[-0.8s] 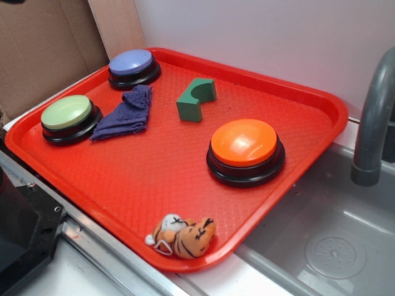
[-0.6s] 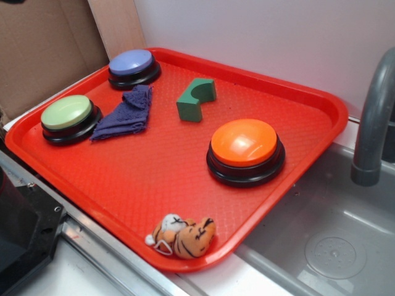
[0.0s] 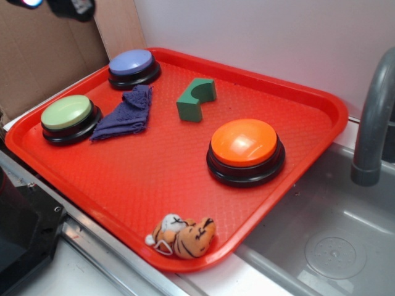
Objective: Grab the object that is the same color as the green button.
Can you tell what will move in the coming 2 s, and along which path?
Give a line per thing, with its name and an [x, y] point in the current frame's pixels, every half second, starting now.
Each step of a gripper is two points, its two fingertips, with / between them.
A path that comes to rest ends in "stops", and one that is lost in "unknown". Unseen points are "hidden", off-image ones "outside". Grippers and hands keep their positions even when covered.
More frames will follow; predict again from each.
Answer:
green arch block: [196, 99] [195, 99] [191, 101] [187, 102] [184, 103]
robot's right gripper: [43, 10]/[83, 20] [133, 51]/[177, 57] [167, 96]/[206, 101] [180, 105]/[208, 109] [173, 90]/[188, 96]

